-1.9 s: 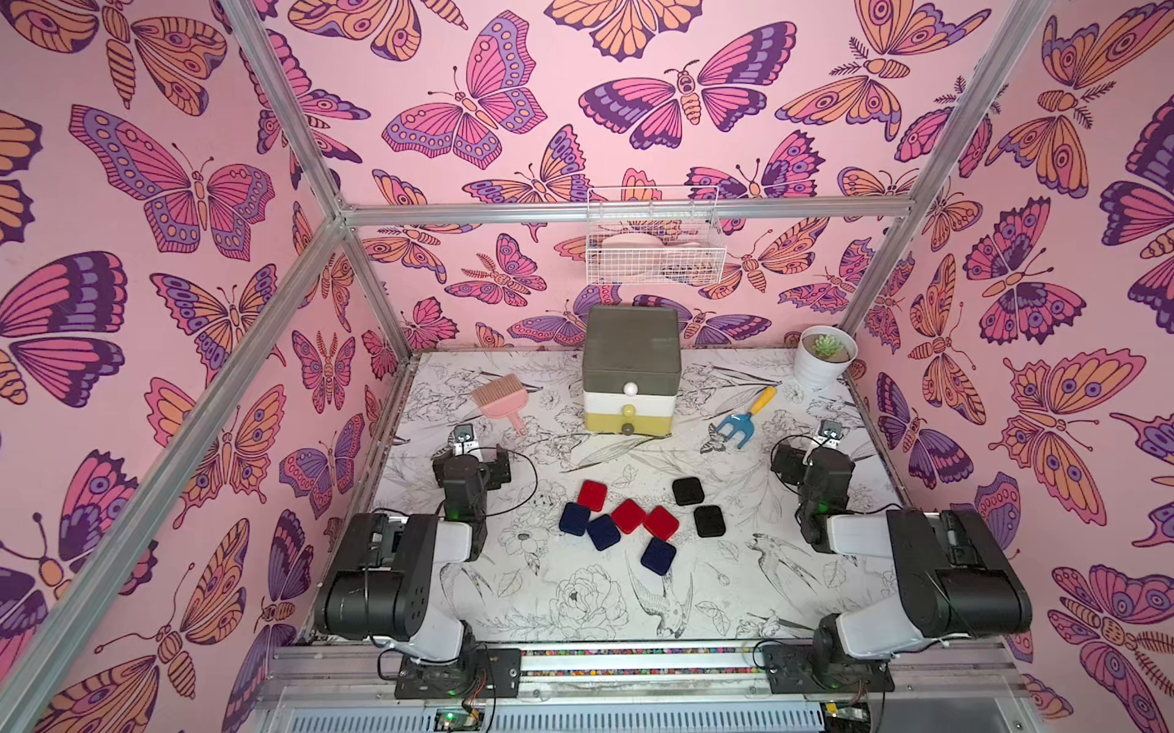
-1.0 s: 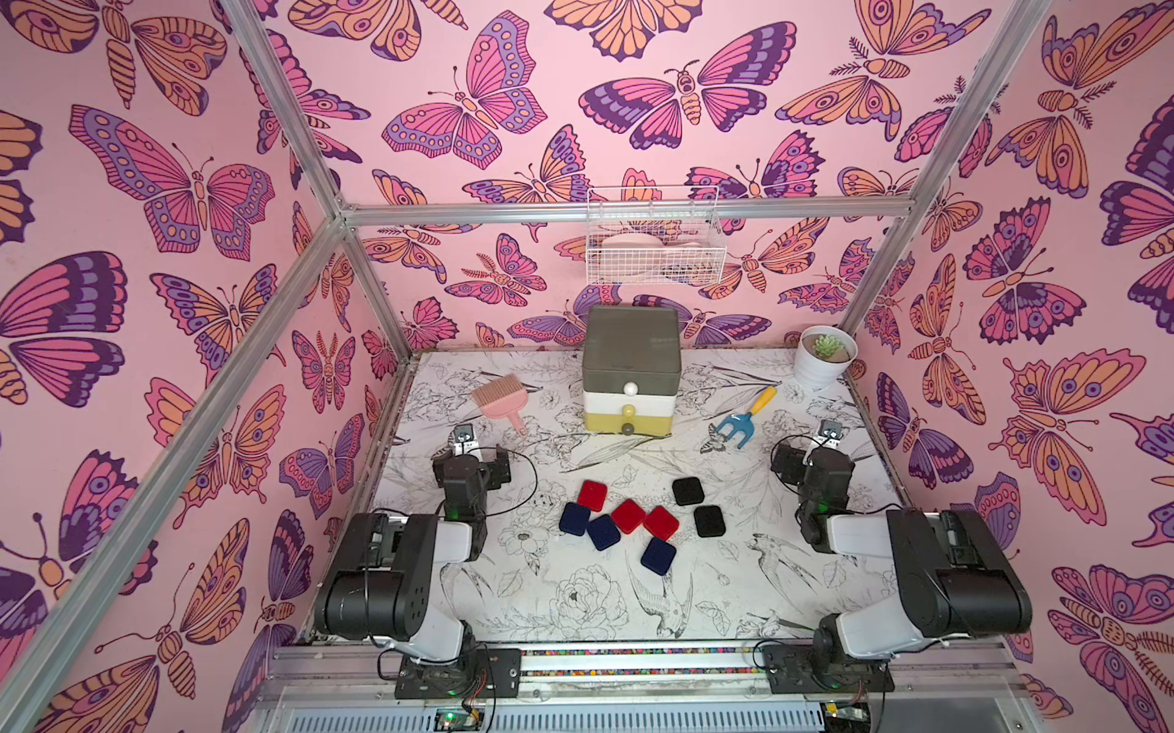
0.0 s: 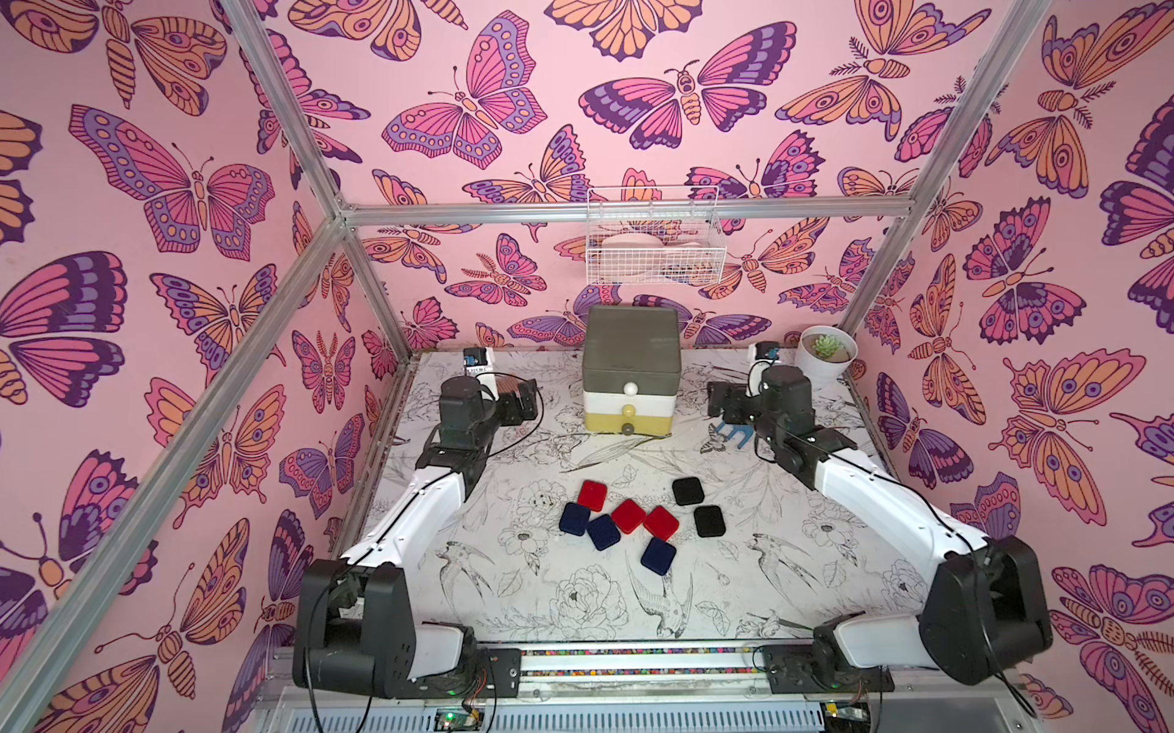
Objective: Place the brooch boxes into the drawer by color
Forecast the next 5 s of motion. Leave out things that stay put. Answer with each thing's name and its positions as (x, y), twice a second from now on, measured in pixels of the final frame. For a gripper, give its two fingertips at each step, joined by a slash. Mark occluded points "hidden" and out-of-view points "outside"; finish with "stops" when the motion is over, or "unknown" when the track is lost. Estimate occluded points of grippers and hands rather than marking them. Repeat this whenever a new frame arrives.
olive drawer with white knob: (631, 354) (631, 354) (631, 354) (631, 354) (631, 358) (630, 370) (629, 384) (629, 394) stops
robot's left gripper: (490, 386)/(534, 382) (511, 396)/(549, 390) (516, 409)/(553, 403) (517, 412)/(553, 406) (516, 412)/(552, 405) (521, 414)/(556, 406) (522, 412)/(556, 404) (522, 412)/(556, 403) (522, 413)/(556, 403) (511, 437)/(551, 430) (531, 444)/(566, 433)
robot's right gripper: (708, 385)/(752, 388) (628, 384)/(656, 394) (618, 378)/(639, 391) (618, 383)/(634, 393) (622, 386)/(632, 392) (620, 409)/(630, 414) (620, 422)/(630, 427) (619, 435)/(630, 439) (608, 436)/(637, 445) (652, 429)/(688, 428) (681, 475)/(720, 471)

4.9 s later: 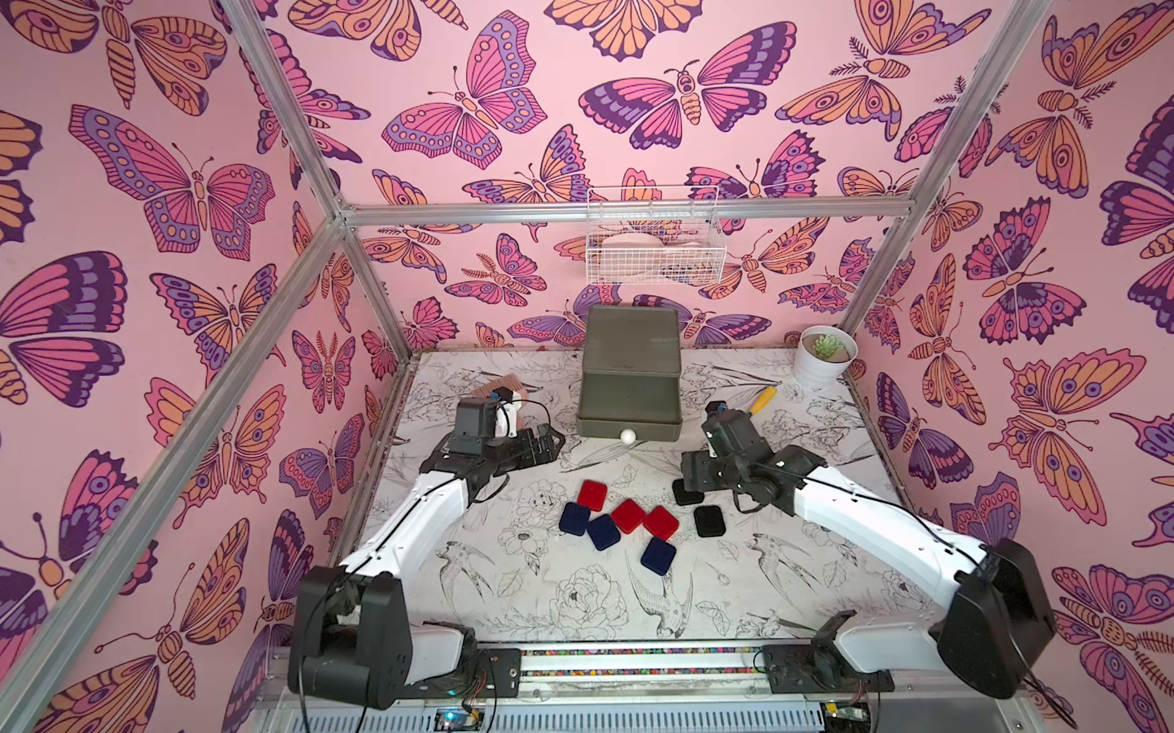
black brooch box: (688, 491) (688, 491) (688, 491) (695, 479) (673, 451) (643, 420) (613, 389) (605, 399) stops
robot's left gripper: (526, 449)/(563, 439) (535, 432)/(569, 421) (535, 431)/(569, 420) (535, 427)/(569, 416) (520, 408)/(554, 396) (520, 409)/(555, 398) (521, 410)/(557, 402) (522, 411)/(558, 402) (526, 411)/(561, 404) (526, 409)/(561, 402) (533, 404)/(568, 399)
robot's right gripper: (682, 468)/(722, 464) (678, 490)/(714, 487) (675, 497)/(705, 493) (683, 487)/(709, 484) (696, 408)/(725, 406) (624, 364)/(650, 359) (601, 393)/(627, 387) (593, 408)/(618, 401) (591, 411)/(621, 402) (591, 393)/(627, 382) (682, 412)/(724, 408)

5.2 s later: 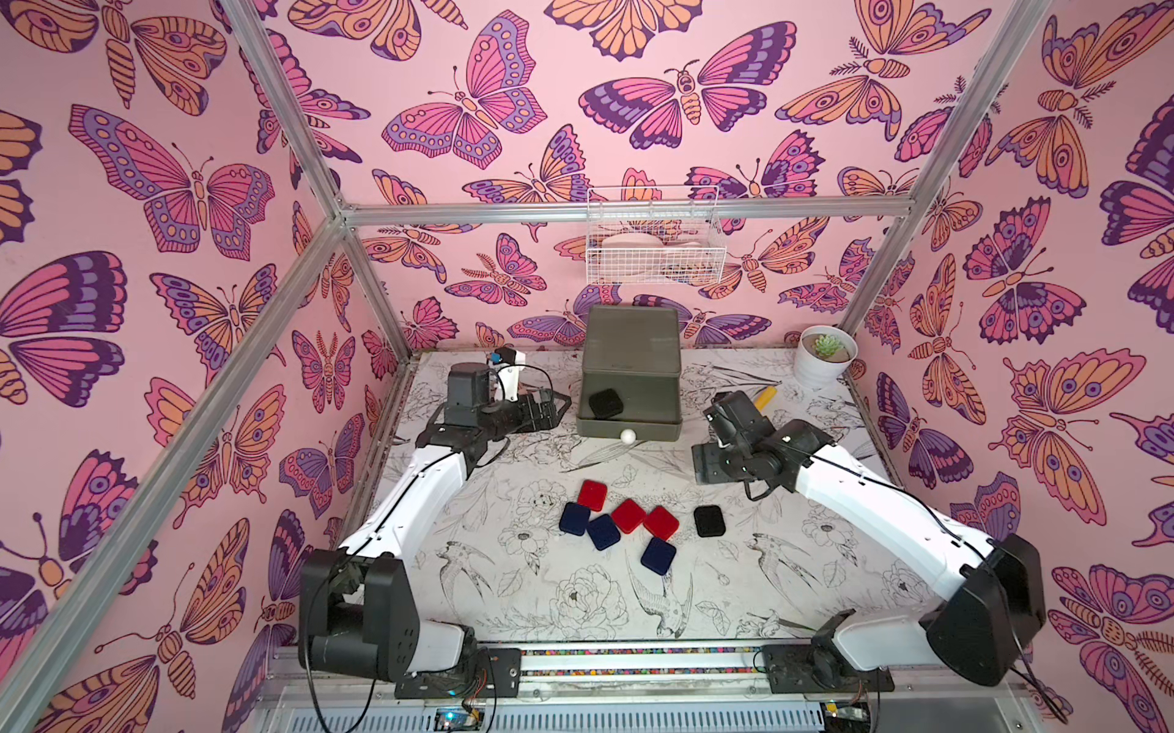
black brooch box: (708, 520) (708, 520) (708, 520) (707, 497) (719, 442) (685, 385) (650, 391) (642, 400) stops
robot's right gripper: (696, 466)/(738, 462) (693, 524)/(733, 521) (686, 528)/(724, 525) (694, 526)/(720, 523) (711, 441)/(740, 441) (669, 373)/(698, 369) (633, 395)/(658, 390) (628, 407)/(654, 401) (627, 407)/(655, 401) (625, 407)/(657, 400) (623, 387)/(655, 386)

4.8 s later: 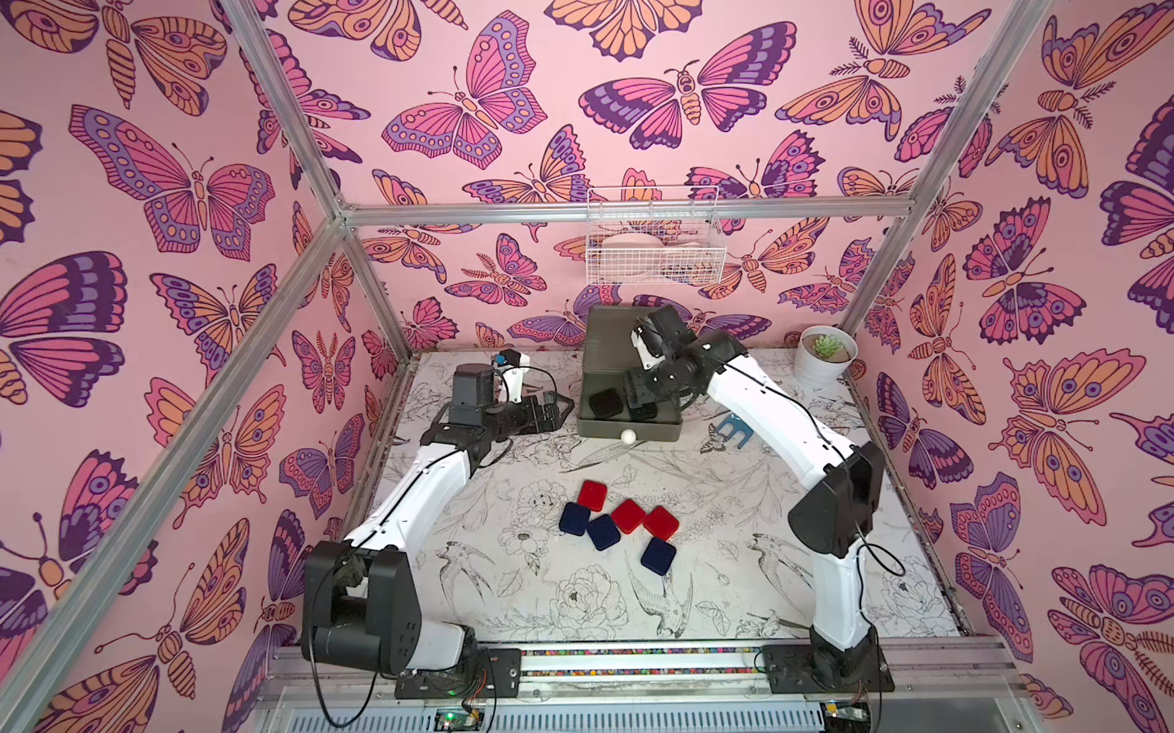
olive drawer with white knob: (629, 396) (629, 396) (629, 395) (629, 394) (630, 392) (631, 379) (631, 364) (631, 359) stops
black brooch box: (605, 403) (605, 403) (606, 402) (607, 402) (608, 399) (609, 388) (609, 377) hidden hidden hidden hidden
black brooch box: (642, 405) (642, 405) (643, 404) (643, 403) (644, 401) (644, 390) (644, 379) hidden hidden hidden hidden
robot's right gripper: (624, 395)/(657, 388) (611, 427)/(635, 433) (620, 437)/(642, 448) (621, 433)/(641, 443) (625, 429)/(635, 435) (623, 418)/(632, 424) (625, 398)/(635, 404) (625, 388)/(634, 394) (626, 386)/(635, 392) (621, 383)/(640, 393) (639, 390)/(659, 399)

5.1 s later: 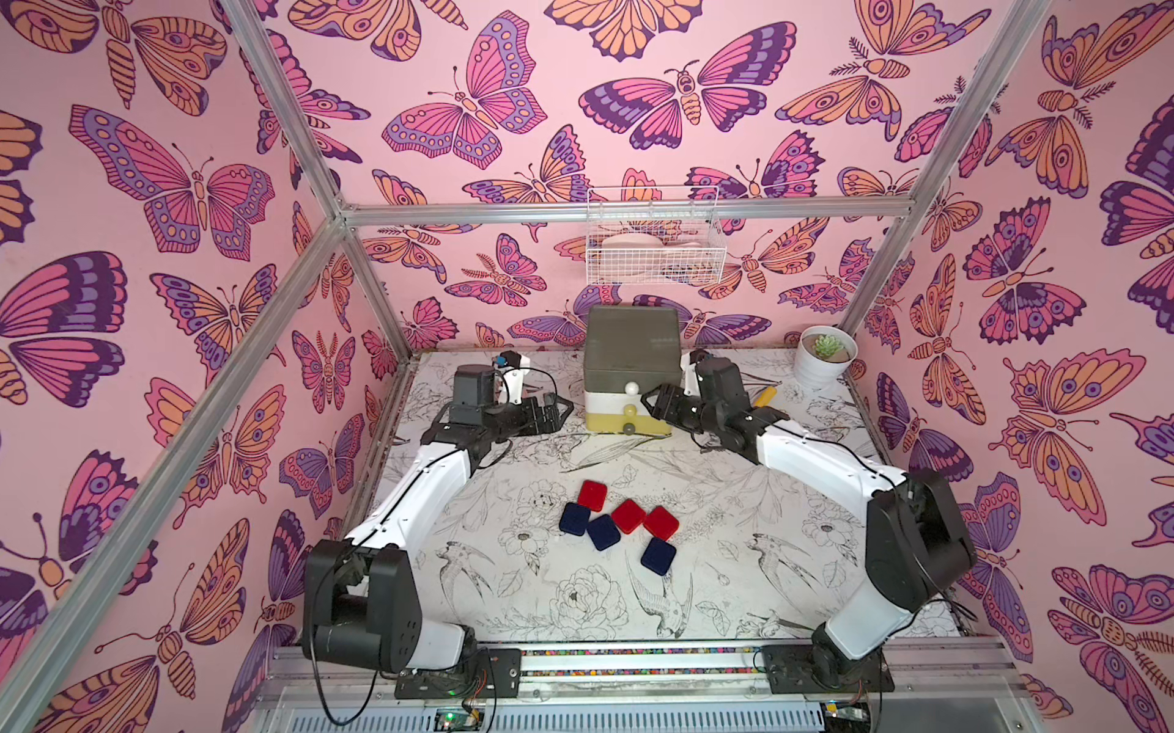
robot's right gripper: (642, 398)/(662, 407) (639, 413)/(644, 428) (632, 399)/(634, 413) (625, 398)/(627, 412) (623, 402)/(627, 416) (621, 409)/(626, 422) (625, 414)/(630, 427) (621, 408)/(626, 422) (617, 408)/(622, 423) (617, 402)/(622, 416) (617, 404)/(619, 412)

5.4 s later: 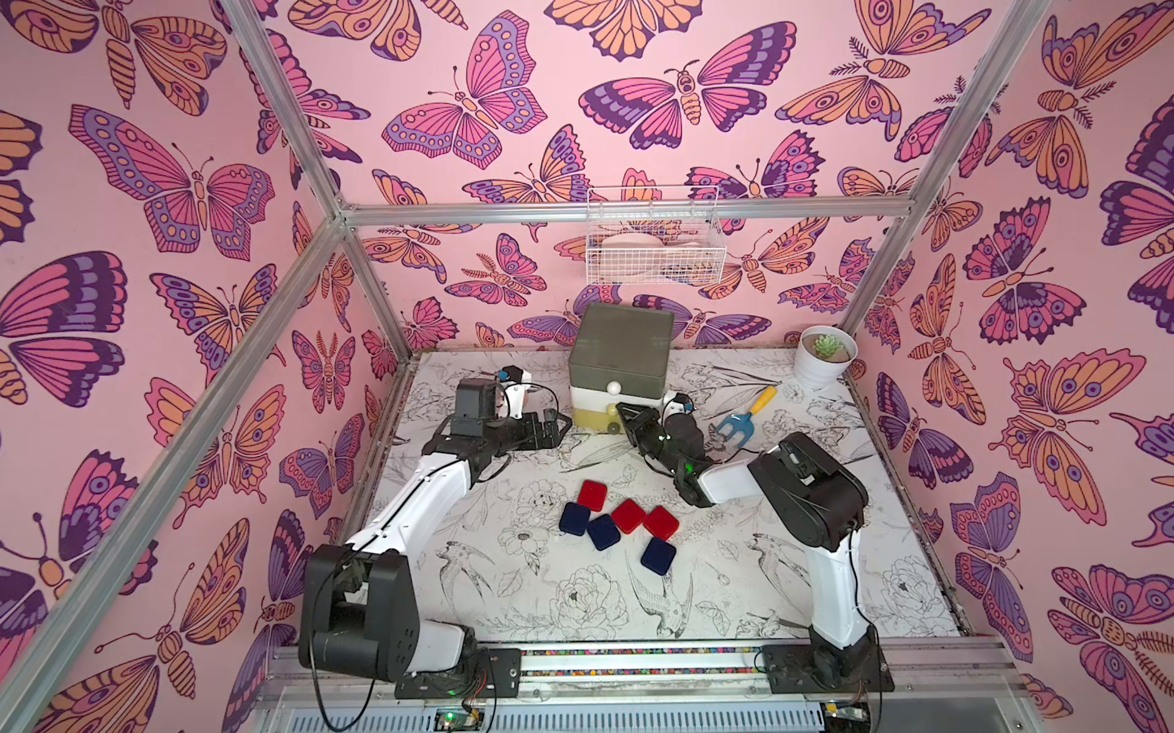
robot's right gripper: (617, 406)/(619, 413) (613, 410)/(618, 426) (611, 406)/(616, 422) (629, 411)/(632, 423) (641, 409)/(642, 411) (657, 401)/(659, 405) (644, 395)/(649, 406) (624, 406)/(630, 422) (622, 403)/(627, 417) stops

